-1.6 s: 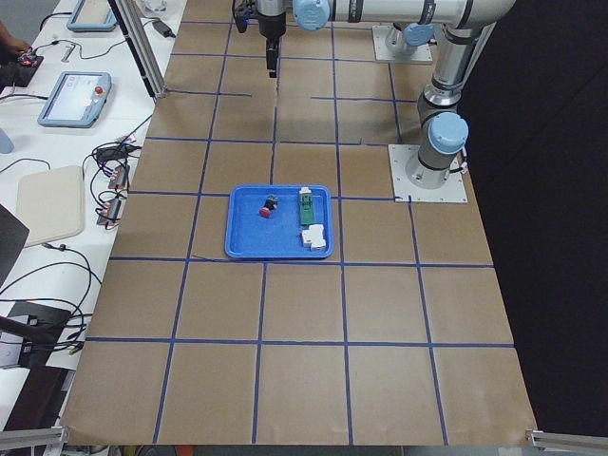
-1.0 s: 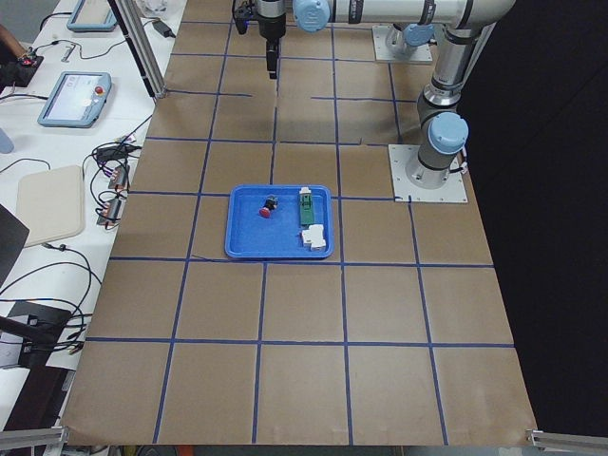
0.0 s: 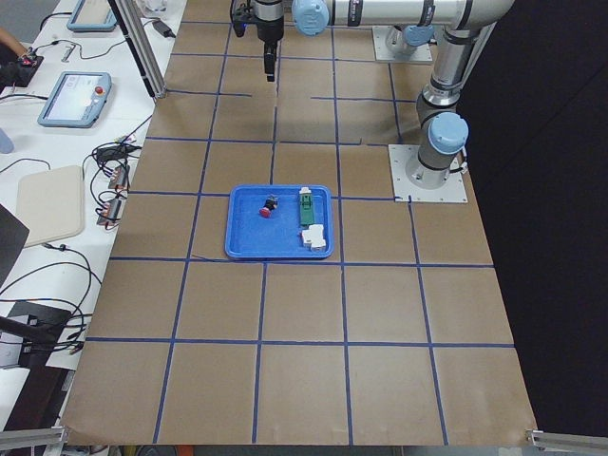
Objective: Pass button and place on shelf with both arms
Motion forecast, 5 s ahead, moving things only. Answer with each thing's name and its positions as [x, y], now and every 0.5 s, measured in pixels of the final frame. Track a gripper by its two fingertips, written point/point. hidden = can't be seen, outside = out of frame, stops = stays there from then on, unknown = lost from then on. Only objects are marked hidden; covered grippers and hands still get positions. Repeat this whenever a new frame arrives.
robot's left gripper: [272, 81]/[274, 62] [259, 99]/[267, 80] [252, 129]/[271, 113] [241, 153]/[269, 149] [240, 179]/[267, 184] [242, 187]/[266, 196] [249, 198]/[273, 205] [256, 201]/[281, 207] [258, 204]/[282, 210] [260, 206]/[277, 210] [260, 203]/[269, 205]

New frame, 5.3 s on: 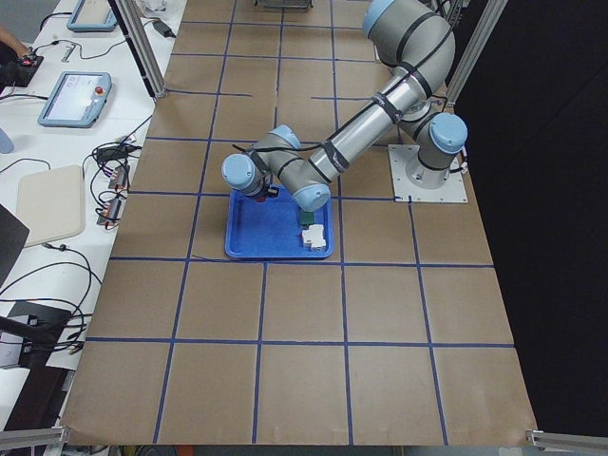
red and black push button: [265, 193] [265, 149] [264, 105] [264, 72] hidden hidden hidden hidden hidden hidden hidden
robot's left gripper: [258, 192]/[267, 193] [256, 148]/[264, 149] [256, 107]/[264, 107] [262, 59]/[271, 58] [269, 26]/[277, 26] [272, 9]/[281, 9] [276, 2]/[285, 2] outside outside outside [263, 0]/outside

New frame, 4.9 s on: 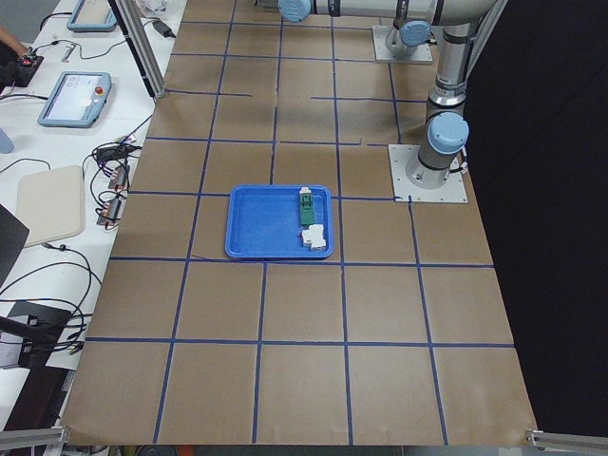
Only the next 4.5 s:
robot's left gripper: outside [246, 40]/[270, 31] [249, 60]/[264, 44] [272, 67]/[281, 50] [281, 68]/[289, 50] [287, 67]/[290, 48] stops

